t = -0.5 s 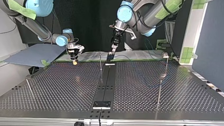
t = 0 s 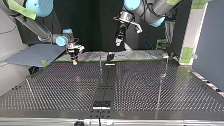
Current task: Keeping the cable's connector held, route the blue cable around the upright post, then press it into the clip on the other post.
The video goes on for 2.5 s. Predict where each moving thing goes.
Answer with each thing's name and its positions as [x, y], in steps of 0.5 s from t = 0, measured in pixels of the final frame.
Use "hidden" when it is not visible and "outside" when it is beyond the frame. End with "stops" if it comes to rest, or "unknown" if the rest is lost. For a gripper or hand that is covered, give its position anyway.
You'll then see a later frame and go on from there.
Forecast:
robot's left gripper: [117, 43] [121, 36] stops

